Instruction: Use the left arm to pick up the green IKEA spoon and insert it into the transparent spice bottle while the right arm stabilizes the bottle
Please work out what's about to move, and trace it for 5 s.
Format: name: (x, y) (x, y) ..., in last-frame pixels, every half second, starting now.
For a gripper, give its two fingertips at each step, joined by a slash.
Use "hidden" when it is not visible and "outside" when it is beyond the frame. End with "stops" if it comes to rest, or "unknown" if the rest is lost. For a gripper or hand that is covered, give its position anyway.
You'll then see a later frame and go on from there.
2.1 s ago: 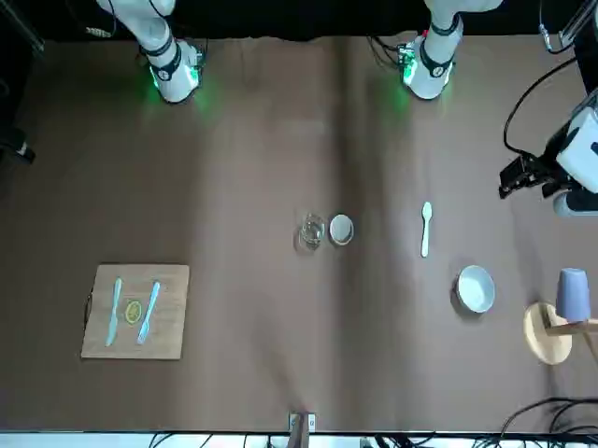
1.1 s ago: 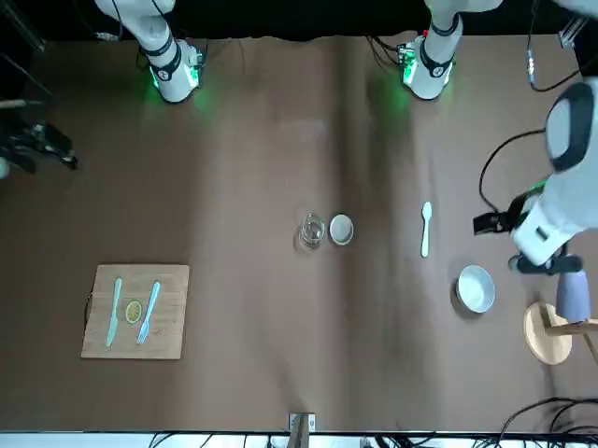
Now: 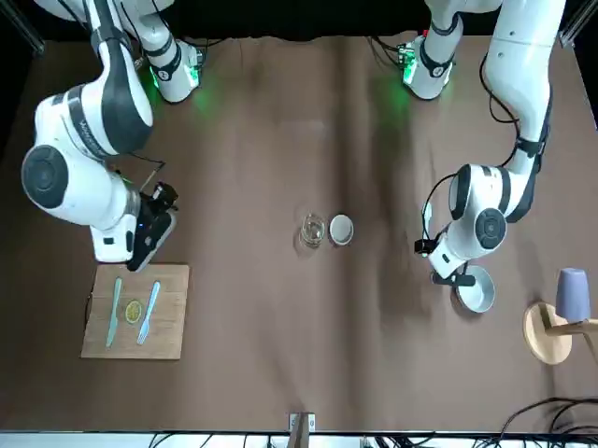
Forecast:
pale green plastic spoon: (426, 229) (426, 229) (426, 229) (426, 229) (426, 231) (428, 235) (420, 230) (419, 230) (411, 228) (401, 230) (387, 234)
left gripper: (164, 189)/(151, 233) (184, 198)/(173, 240) (199, 201)/(195, 243) (213, 202)/(217, 246) (235, 200)/(243, 241) (257, 199)/(261, 238) (277, 200)/(276, 237) (284, 205)/(281, 241) (290, 210)/(288, 245) (296, 215)/(294, 249) (303, 216)/(300, 249)
right gripper: (437, 235)/(422, 249) (435, 238)/(417, 242) (432, 238)/(418, 240) (430, 237)/(419, 237) (428, 239)/(422, 239) (430, 241)/(424, 241) (421, 236)/(416, 236) (421, 237)/(414, 236) (413, 236)/(407, 235) (402, 236)/(396, 237) (386, 239)/(381, 242)

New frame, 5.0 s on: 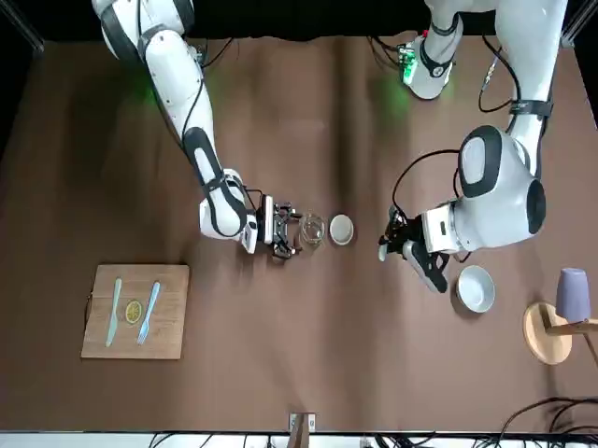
pale green plastic spoon: (387, 234) (357, 232) (337, 231) (331, 219) (324, 207) (319, 201) (318, 206) (318, 211) (319, 216) (322, 224) (323, 226)
left gripper: (303, 216)/(300, 249) (309, 214)/(306, 246) (315, 210)/(312, 242) (316, 211)/(313, 242) (316, 211)/(313, 242) (317, 212)/(314, 243) (317, 212)/(314, 243) (317, 212)/(314, 243) (317, 212)/(314, 243) (317, 212)/(314, 243) (313, 216)/(310, 248)
right gripper: (386, 239)/(381, 242) (353, 233)/(353, 243) (333, 231)/(333, 245) (330, 215)/(328, 227) (327, 199)/(324, 209) (325, 189)/(320, 198) (324, 192)/(320, 201) (325, 196)/(320, 205) (325, 200)/(321, 209) (326, 199)/(321, 222) (337, 200)/(330, 231)

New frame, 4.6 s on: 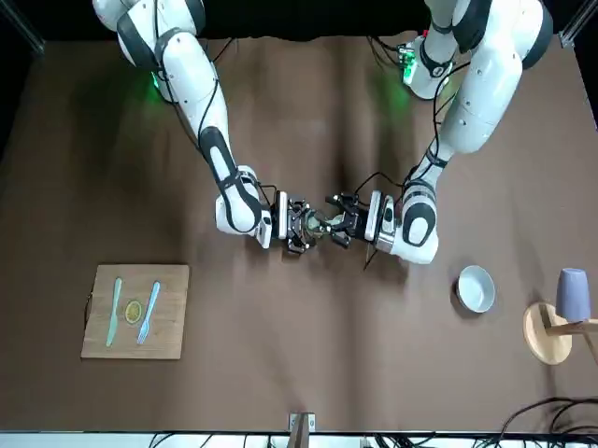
left gripper: (317, 212)/(314, 243) (312, 217)/(309, 249) (306, 221)/(304, 256) (288, 221)/(289, 255) (255, 231)/(256, 266) (217, 239)/(213, 277) (178, 233)/(173, 267) (139, 228)/(132, 257) (102, 220)/(95, 244) (69, 203)/(64, 223) (51, 189)/(47, 208)
right gripper: (326, 199)/(320, 225) (340, 201)/(332, 233) (354, 203)/(344, 241) (377, 199)/(368, 246) (395, 196)/(391, 247) (409, 190)/(414, 239) (433, 192)/(436, 230) (458, 194)/(458, 222) (477, 195)/(475, 215) (479, 189)/(478, 210) (484, 187)/(484, 208)

